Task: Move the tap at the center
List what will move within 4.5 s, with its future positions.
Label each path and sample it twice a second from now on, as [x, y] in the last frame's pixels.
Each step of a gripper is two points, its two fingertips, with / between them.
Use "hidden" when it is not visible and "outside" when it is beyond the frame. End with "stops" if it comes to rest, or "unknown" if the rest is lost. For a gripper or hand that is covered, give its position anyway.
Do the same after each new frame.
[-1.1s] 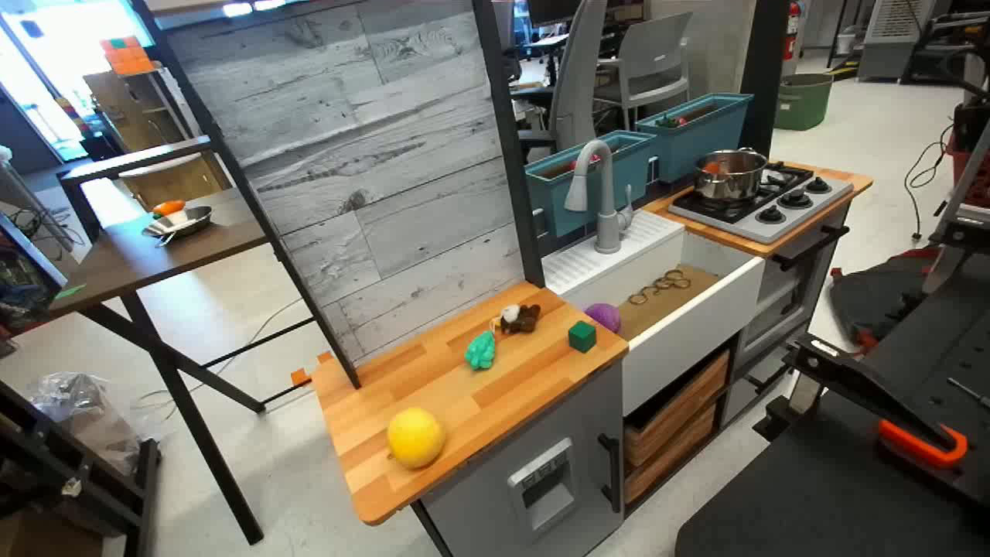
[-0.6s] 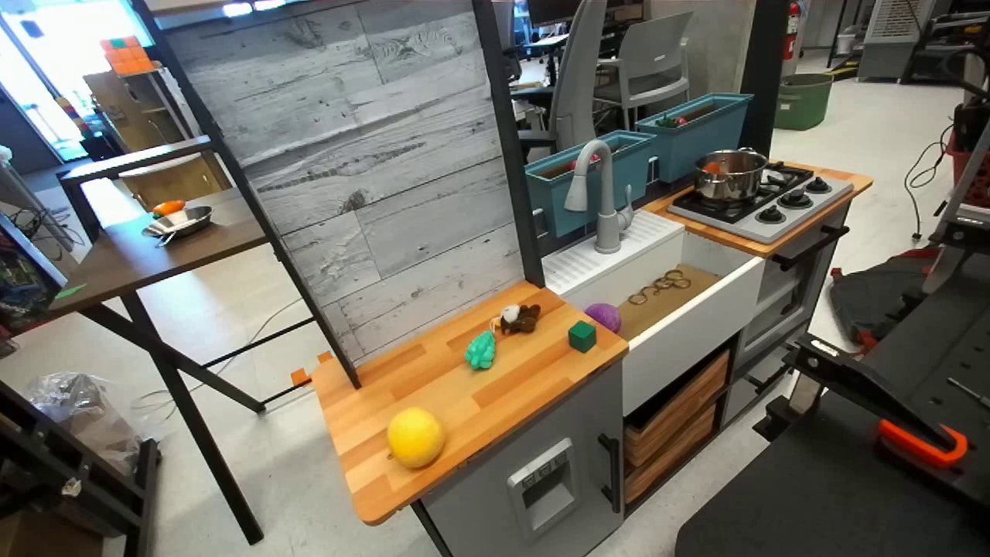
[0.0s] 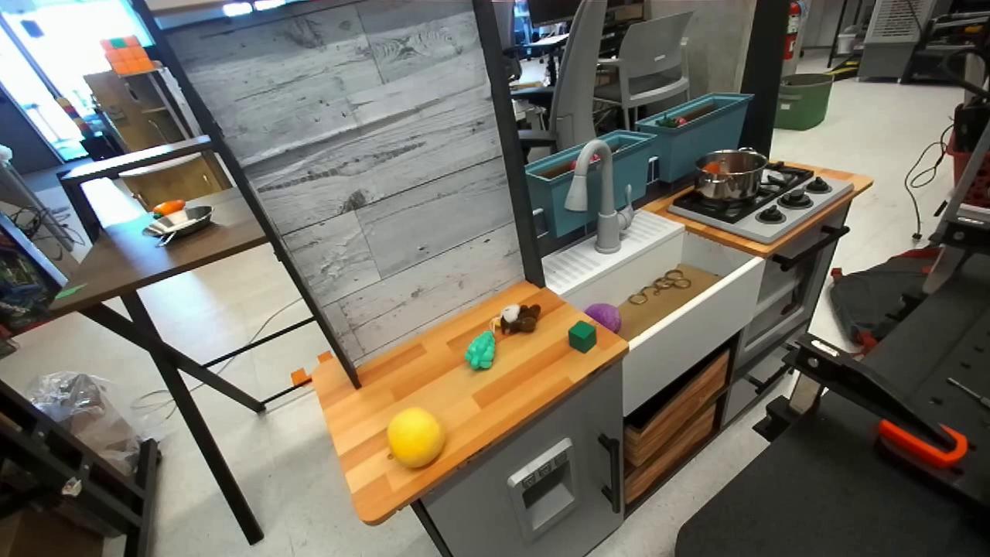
grey toy tap: [597, 192] [597, 192] [597, 192] [597, 192] [597, 192] [598, 192] [600, 193] [619, 193] stops
gripper: outside [939, 7]/[885, 34] [750, 155]/[687, 179] [649, 197]/[591, 210] [620, 188]/[565, 194] [611, 189]/[567, 192] [596, 193]/[576, 194] [649, 188]/[628, 192] [661, 183]/[641, 189] [663, 184]/[643, 190]

